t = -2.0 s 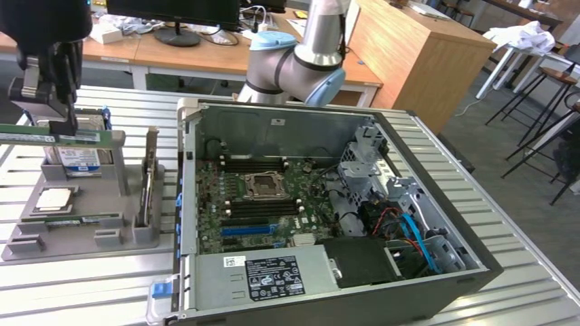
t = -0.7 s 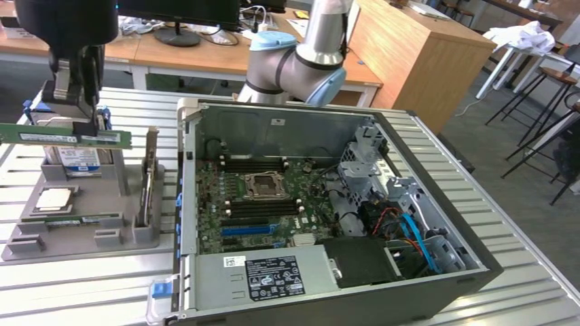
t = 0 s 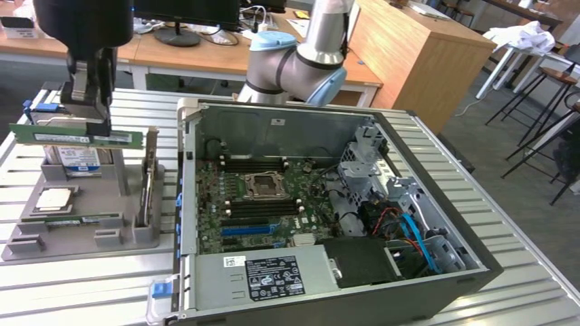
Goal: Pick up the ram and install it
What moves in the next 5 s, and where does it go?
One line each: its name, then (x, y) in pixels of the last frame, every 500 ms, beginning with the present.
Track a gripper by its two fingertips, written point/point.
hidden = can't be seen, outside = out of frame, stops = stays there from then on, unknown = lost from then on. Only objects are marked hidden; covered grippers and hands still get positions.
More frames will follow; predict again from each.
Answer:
green RAM stick: (77, 137) (87, 137) (97, 138) (109, 138) (117, 138) (125, 139) (133, 139) (141, 139) (149, 140) (158, 140) (166, 140)
gripper: (99, 132)/(99, 133) (108, 133)/(108, 133) (117, 133)/(117, 134) (128, 133)/(128, 134) (137, 134)/(137, 134) (145, 134)/(145, 135) (153, 134)/(153, 135) (161, 134)/(161, 135) (168, 135)/(168, 135) (177, 135)/(176, 136) (185, 135)/(185, 136)

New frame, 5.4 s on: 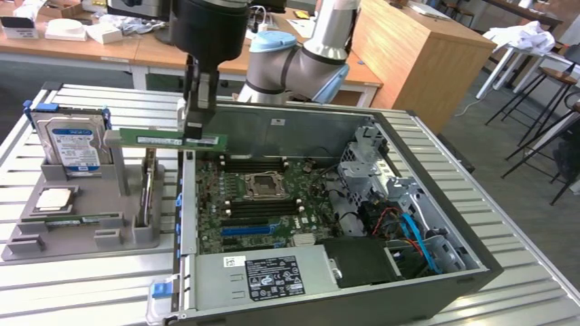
green RAM stick: (173, 140) (181, 140) (190, 140) (198, 141) (206, 141) (214, 141) (221, 142) (229, 142) (236, 142) (243, 142) (249, 142)
gripper: (191, 135)/(191, 136) (199, 136)/(199, 136) (207, 136)/(207, 137) (215, 136)/(215, 137) (223, 137)/(223, 137) (231, 137)/(231, 138) (238, 137)/(238, 138) (246, 137)/(246, 138) (253, 138)/(253, 138) (259, 138)/(259, 138) (265, 138)/(266, 139)

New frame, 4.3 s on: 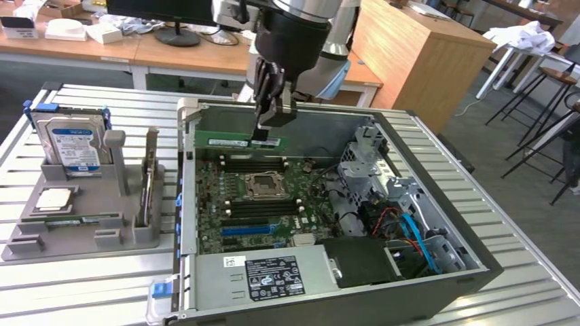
green RAM stick: (241, 142) (247, 142) (253, 142) (258, 142) (262, 143) (266, 143) (269, 143) stops
gripper: (257, 138)/(257, 138) (263, 138)/(263, 139) (269, 138)/(269, 139) (275, 138)/(275, 139) (280, 138)/(280, 139) (283, 139)/(284, 139) (287, 139)/(287, 139) stops

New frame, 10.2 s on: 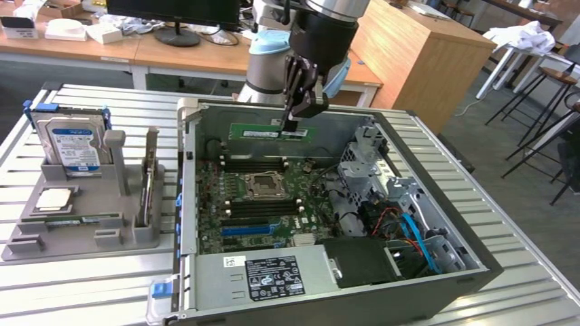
green RAM stick: (270, 133) (271, 133) (274, 133) (278, 133) (280, 133) (280, 133) (279, 137) (278, 141) (277, 145) (275, 149) (274, 153)
gripper: (287, 129)/(287, 130) (287, 129)/(287, 130) (289, 129)/(290, 129) (294, 129)/(294, 129) (296, 129)/(296, 129) (296, 129)/(296, 130) (295, 132)/(295, 133) (293, 136)/(294, 137) (292, 140)/(293, 141) (291, 144)/(291, 145) (290, 148)/(290, 148)

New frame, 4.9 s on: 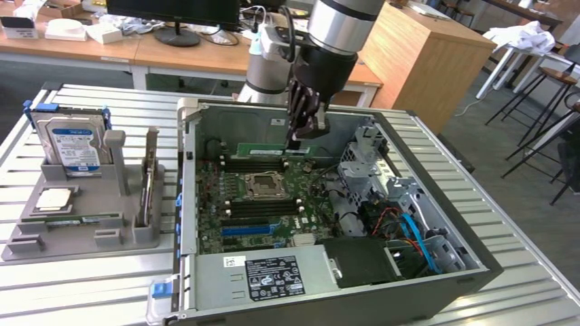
green RAM stick: (275, 152) (274, 156) (274, 159) (274, 162) (273, 164) (273, 166) (274, 166) stops
gripper: (290, 147)/(291, 148) (290, 150)/(290, 151) (289, 154)/(289, 155) (288, 157)/(289, 157) (288, 159)/(288, 159) (287, 161)/(287, 162) (286, 164)/(287, 165) stops

